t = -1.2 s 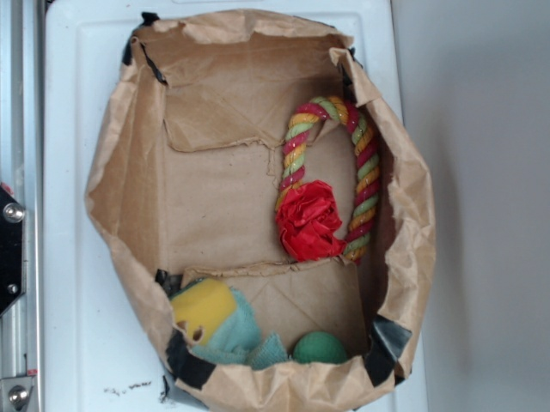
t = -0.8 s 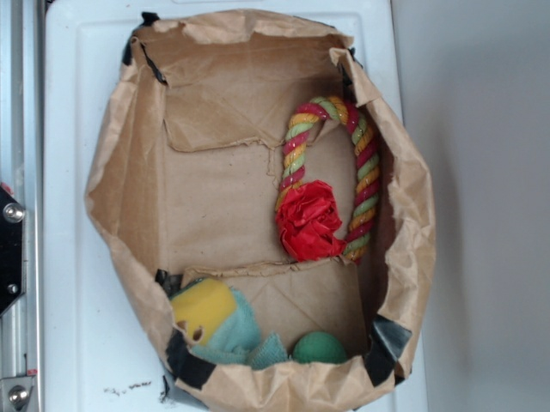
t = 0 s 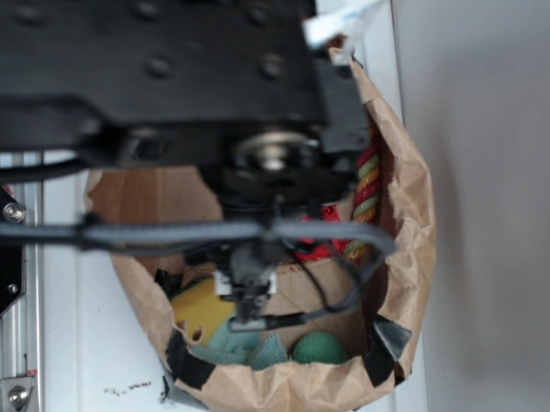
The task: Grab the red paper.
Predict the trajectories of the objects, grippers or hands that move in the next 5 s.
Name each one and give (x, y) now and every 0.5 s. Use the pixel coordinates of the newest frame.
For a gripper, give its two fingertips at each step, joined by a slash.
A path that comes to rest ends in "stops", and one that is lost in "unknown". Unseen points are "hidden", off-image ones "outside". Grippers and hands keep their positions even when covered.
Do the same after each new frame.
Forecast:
crumpled red paper: (309, 221) (309, 221) (309, 221) (309, 221) hidden hidden (309, 221) (311, 218) (310, 213) (298, 214) (286, 215)
black robot gripper: (247, 276)/(247, 179) (271, 273)/(265, 176) (295, 270)/(283, 174) (295, 257)/(266, 171) (322, 262)/(259, 204) (339, 251)/(259, 215) (349, 229)/(268, 206) (363, 216)/(287, 198) (347, 217)/(281, 198) (332, 219)/(274, 196) (317, 221)/(266, 195)

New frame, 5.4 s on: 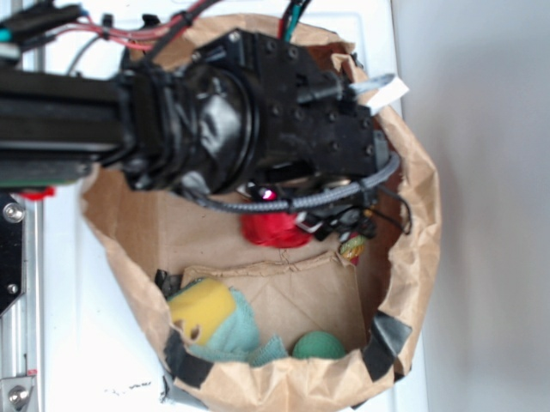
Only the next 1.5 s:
crumpled red paper: (276, 216) (255, 200) (245, 195) (249, 207)
black robot gripper: (305, 222)/(260, 194) (281, 215)/(255, 179) (269, 218)/(257, 174) (274, 235)/(269, 183)

